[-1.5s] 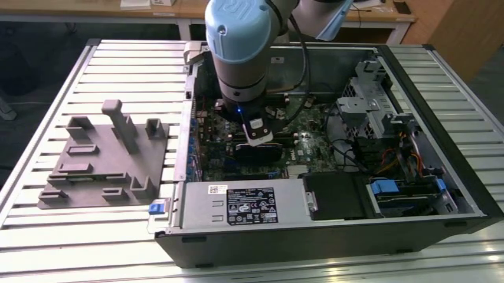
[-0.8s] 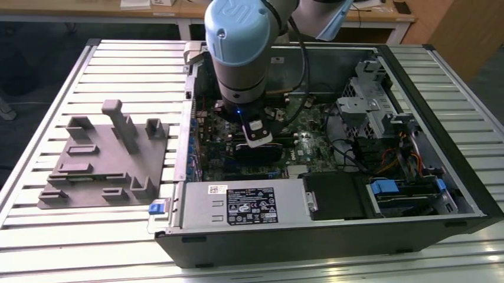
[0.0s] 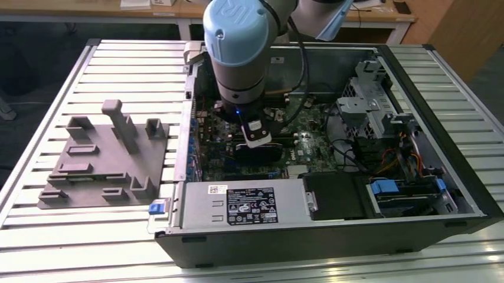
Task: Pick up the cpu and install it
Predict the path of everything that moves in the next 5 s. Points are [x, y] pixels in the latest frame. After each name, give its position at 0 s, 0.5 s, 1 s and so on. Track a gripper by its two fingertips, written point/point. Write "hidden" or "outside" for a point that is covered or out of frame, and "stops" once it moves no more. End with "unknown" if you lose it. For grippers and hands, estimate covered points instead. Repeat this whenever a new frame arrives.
gripper: [246, 132]/[246, 131] [246, 131]/[246, 131] [246, 129]/[246, 129] [246, 127]/[246, 127] [247, 125]/[246, 125] [248, 127]/[248, 127] [253, 127]/[252, 127] [257, 127]/[257, 127] [260, 126]/[259, 126] [262, 124]/[262, 124] [264, 122]/[264, 122]

